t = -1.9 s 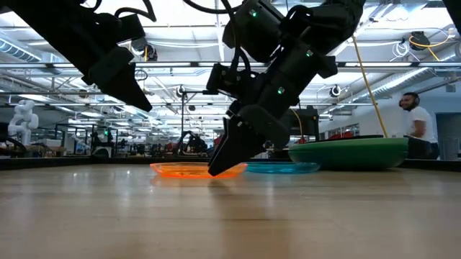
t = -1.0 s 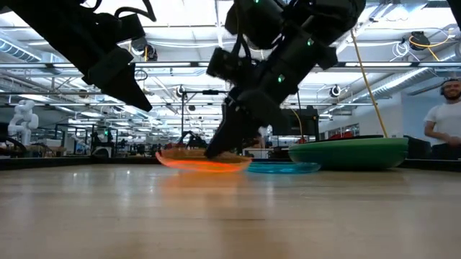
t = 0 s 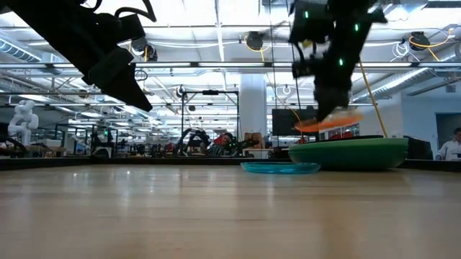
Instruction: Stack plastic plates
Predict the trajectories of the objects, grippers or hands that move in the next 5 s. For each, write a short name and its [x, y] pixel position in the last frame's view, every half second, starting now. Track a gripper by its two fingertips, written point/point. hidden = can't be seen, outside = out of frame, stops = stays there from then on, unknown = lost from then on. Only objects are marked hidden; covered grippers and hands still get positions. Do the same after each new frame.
translucent blue plate: [280, 168] [280, 168] [280, 168] [280, 168] [280, 168] [280, 168] [280, 168] [275, 167] [271, 152] [269, 133] [284, 115]
robot's right gripper: [317, 118]/[317, 118] [317, 136]/[318, 133] [274, 112]/[277, 112] [269, 103]/[271, 106] [256, 141]/[257, 141] [268, 161]/[269, 158] [271, 174]/[272, 169] [268, 171]/[269, 170] [251, 155]/[251, 154] [259, 129]/[259, 129] [282, 114]/[282, 114]

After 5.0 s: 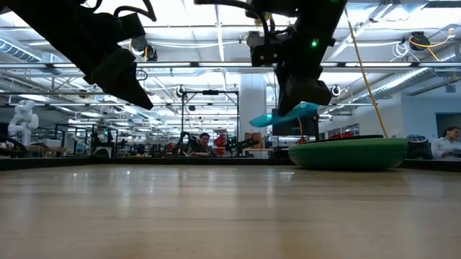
translucent blue plate: [284, 115] [311, 110] [335, 117] hidden hidden hidden hidden hidden hidden hidden hidden
robot's right gripper: [282, 114]/[282, 114] [305, 91]/[305, 91] [325, 116]/[325, 116] [321, 122]/[322, 121] [315, 121]/[318, 121] [360, 110]/[355, 115] outside/[455, 142] outside outside outside outside

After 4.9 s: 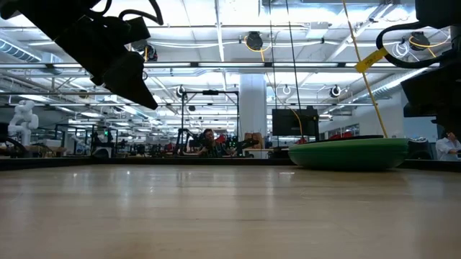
translucent blue plate: hidden hidden [418, 155] [318, 111] [325, 124] hidden hidden hidden hidden hidden hidden
robot's right gripper: outside outside [411, 144]/[410, 144] [327, 81]/[327, 81] [334, 98]/[334, 98] [335, 104]/[340, 104] [295, 104]/[298, 106] [313, 82]/[311, 85] [333, 73]/[329, 76] [341, 62]/[337, 65] [351, 66]/[347, 69]

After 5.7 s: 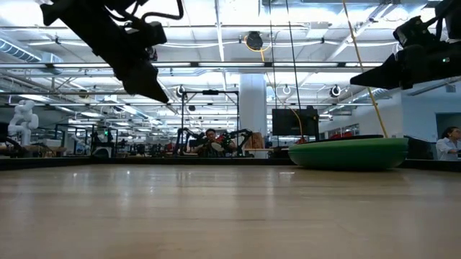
robot's left gripper: [163, 93]/[167, 100] [164, 86]/[166, 87] [159, 96]/[155, 93] [149, 107]/[143, 103] [143, 114]/[136, 110] [143, 114]/[137, 112] [140, 125]/[141, 123] [138, 131]/[138, 130] [143, 118]/[139, 114] [143, 120]/[140, 118] [141, 125]/[139, 123]
robot's right gripper: [353, 79]/[353, 80] [353, 81]/[353, 82] [355, 89]/[356, 90] [361, 94]/[365, 94] [352, 96]/[355, 95] [350, 106]/[353, 105] [346, 105]/[347, 105] [345, 99]/[346, 98] [345, 94]/[347, 94] [350, 107]/[352, 106] [349, 106]/[352, 105]

